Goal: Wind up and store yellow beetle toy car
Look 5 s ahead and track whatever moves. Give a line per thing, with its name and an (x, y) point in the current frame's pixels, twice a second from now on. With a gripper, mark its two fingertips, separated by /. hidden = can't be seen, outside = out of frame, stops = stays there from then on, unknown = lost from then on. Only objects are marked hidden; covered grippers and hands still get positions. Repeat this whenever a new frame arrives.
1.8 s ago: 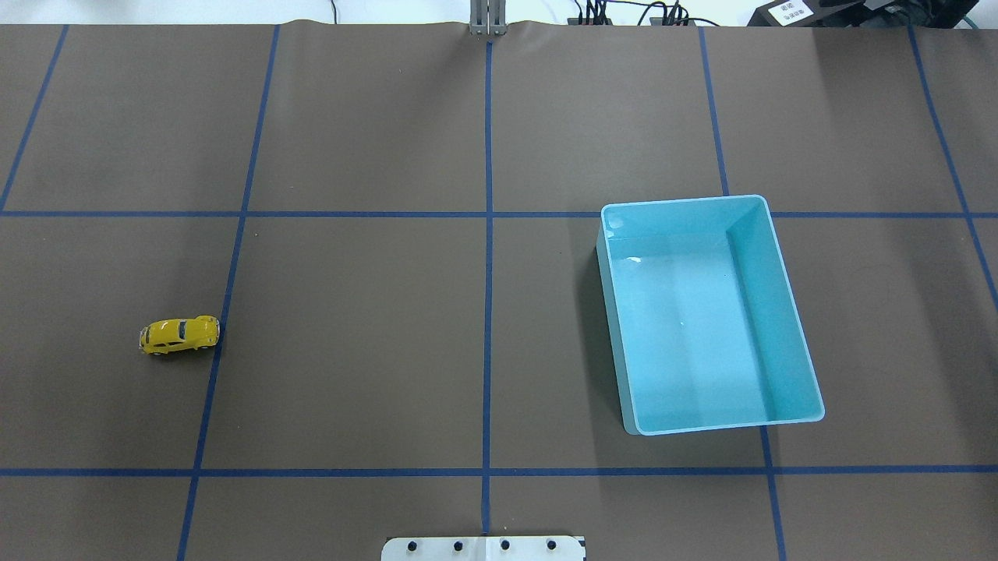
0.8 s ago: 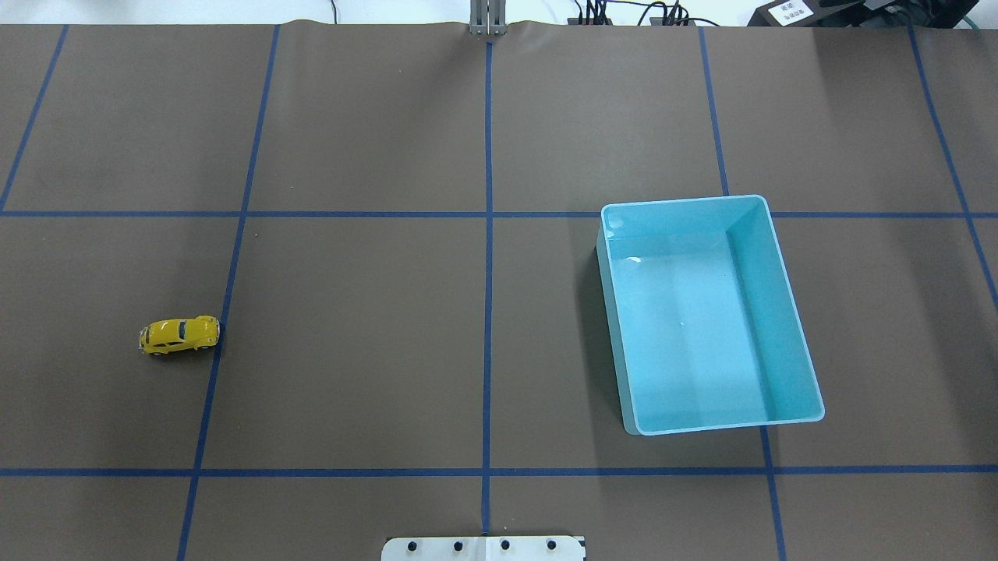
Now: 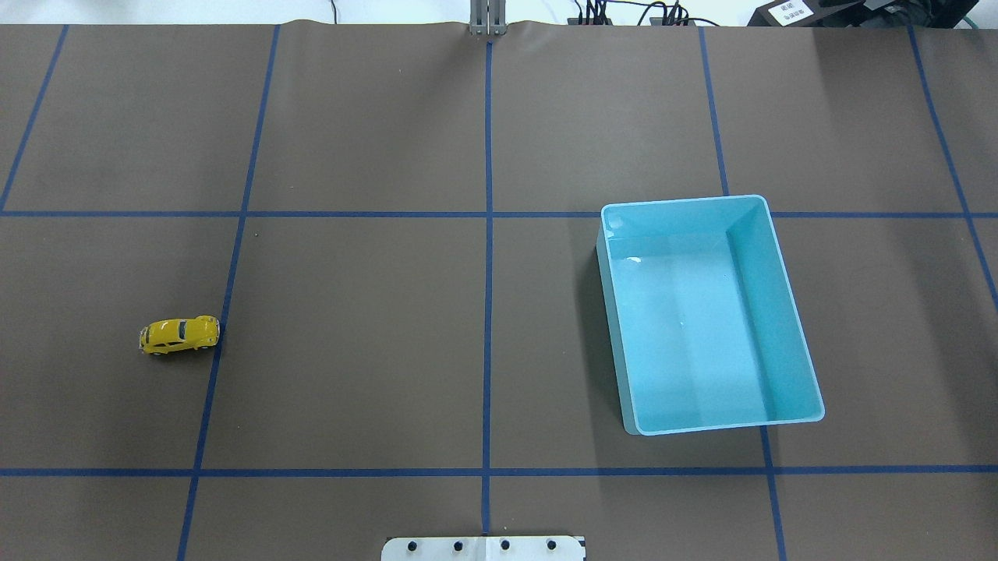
robot's left gripper: outside outside outside outside (117, 185)/(153, 233) (194, 211)/(202, 271) (215, 262)/(209, 322) (197, 283)/(190, 341) (198, 291)/(190, 345) stops

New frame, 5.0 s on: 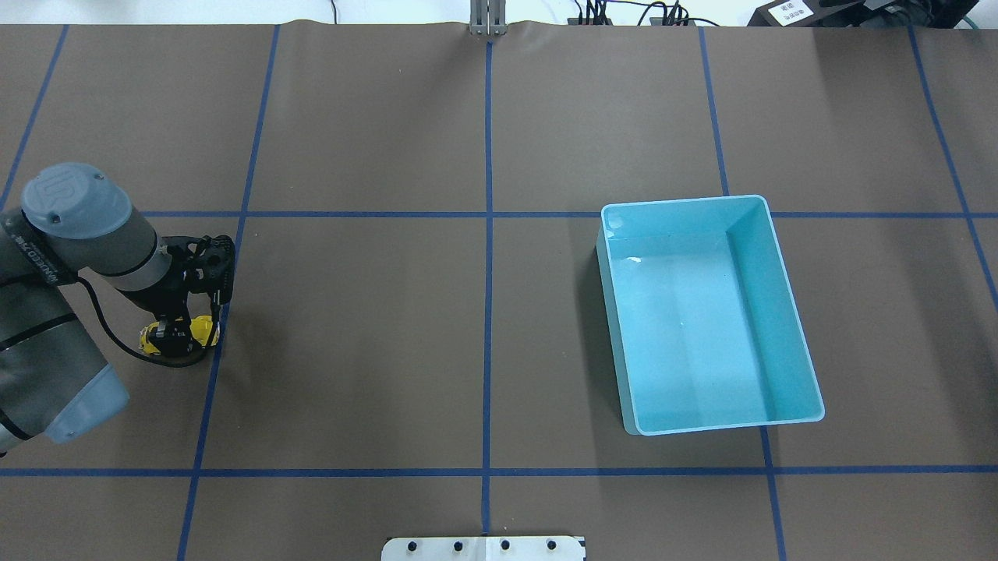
robot's left gripper: (201, 295)/(195, 346) (210, 298)/(206, 347) (207, 306)/(202, 356) (204, 310)/(198, 360) (203, 312)/(198, 359) (200, 324)/(197, 353) (197, 325)/(193, 354) (203, 322)/(198, 352) (220, 316)/(214, 347) (227, 320)/(220, 350) (226, 324)/(219, 353)

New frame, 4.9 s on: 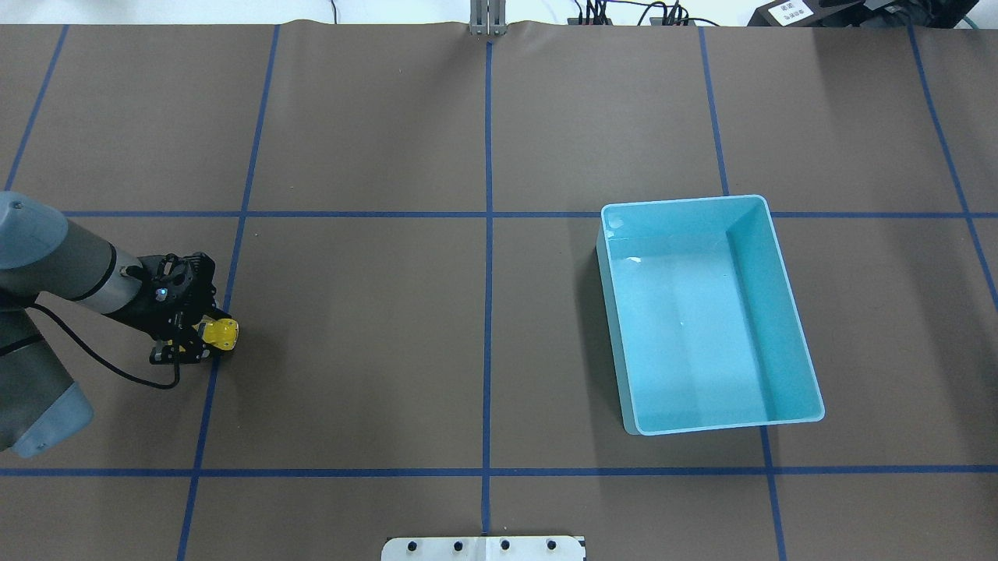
yellow beetle toy car: (198, 333) (194, 339) (173, 345) (115, 338) (150, 336) (244, 340) (340, 344) (403, 344) (421, 344) stops
robot's left gripper: (226, 322)/(219, 352) (221, 330)/(213, 360) (200, 336)/(192, 366) (151, 328)/(142, 357) (69, 305)/(53, 357) (48, 297)/(31, 350) (49, 293)/(32, 347) (45, 261)/(35, 312) (49, 216)/(54, 263) (22, 191)/(45, 227) outside

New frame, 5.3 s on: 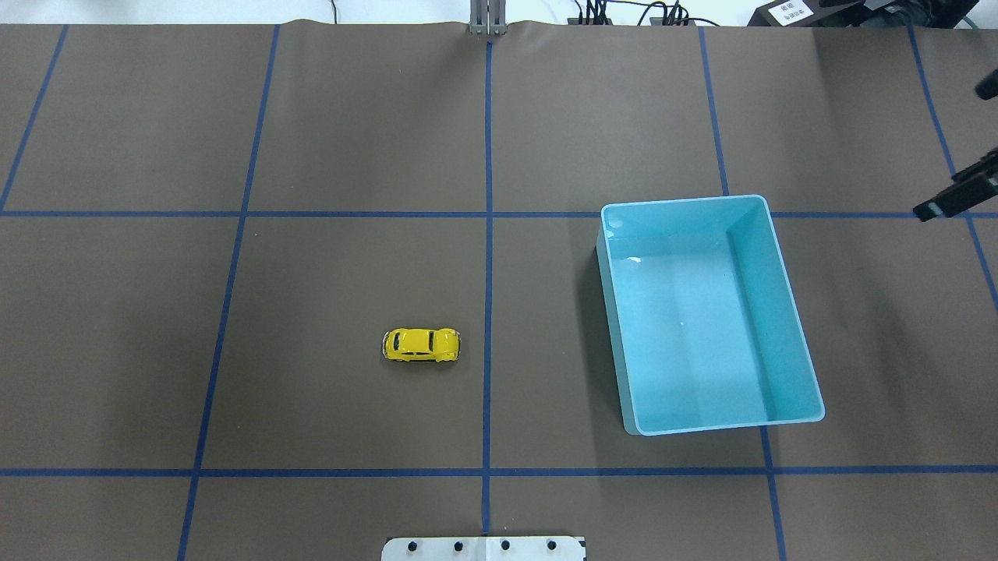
robot's right gripper: (918, 215)/(953, 183) (750, 220)/(779, 174) (635, 234)/(654, 175) (610, 262)/(615, 203) (615, 256)/(622, 199) (635, 242)/(643, 185) (590, 277)/(604, 220) (483, 322)/(502, 266) (425, 352)/(445, 297) (413, 367)/(431, 312) (412, 372)/(428, 318)

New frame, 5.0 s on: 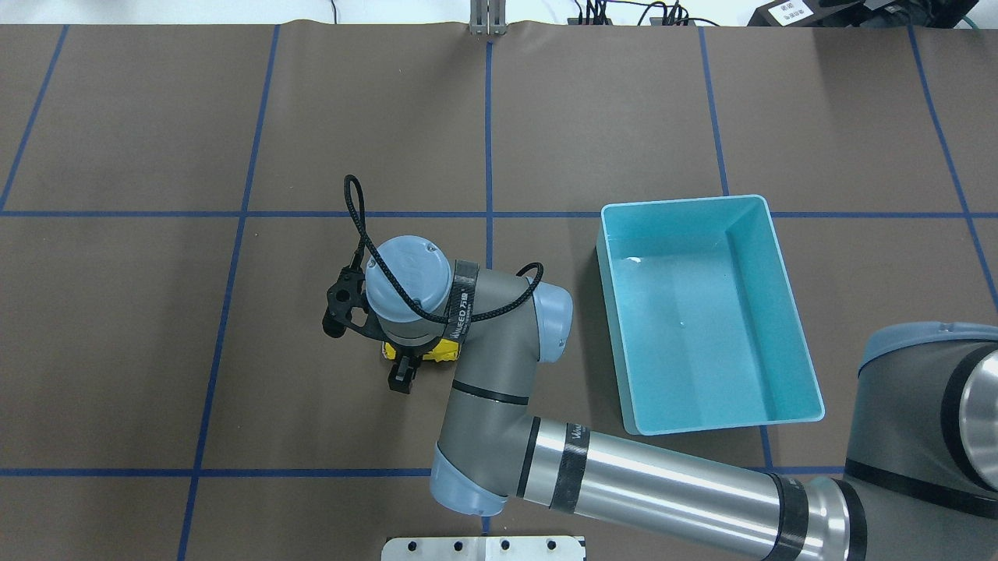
yellow beetle toy car: (421, 344) (421, 344) (416, 344) (457, 339) (551, 327) (645, 316) (696, 311) (683, 319) (672, 324) stops
robot's right gripper: (411, 373)/(427, 318) (411, 374)/(425, 324) (414, 365)/(423, 332) (426, 349)/(435, 320) (591, 309)/(596, 277) (726, 325)/(722, 293) (689, 326)/(685, 298) (681, 336)/(676, 309) (679, 339)/(675, 310) (700, 328)/(691, 271) (850, 264)/(855, 210)

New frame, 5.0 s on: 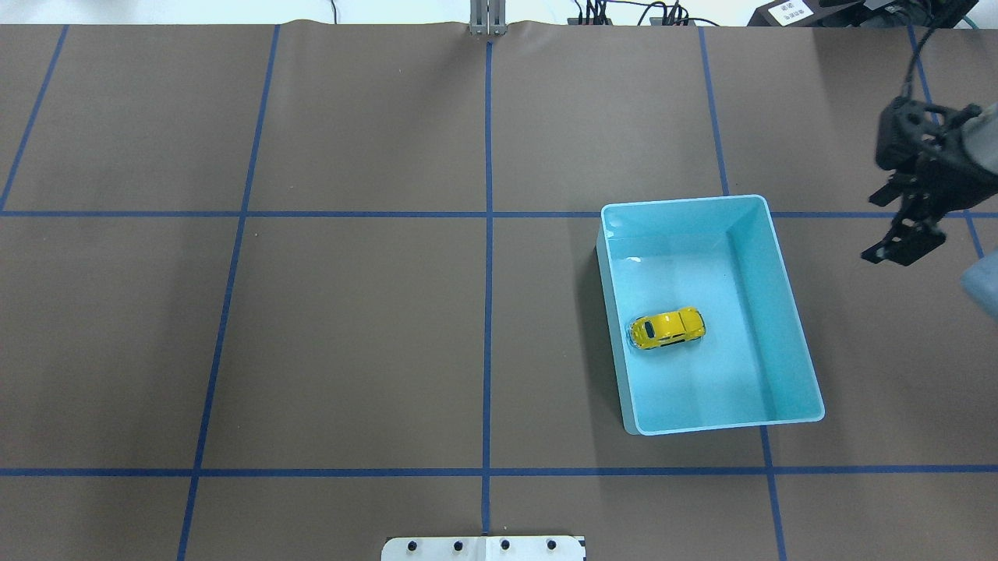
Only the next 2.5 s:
robot's right gripper: (867, 258)/(875, 206) outside outside outside outside outside

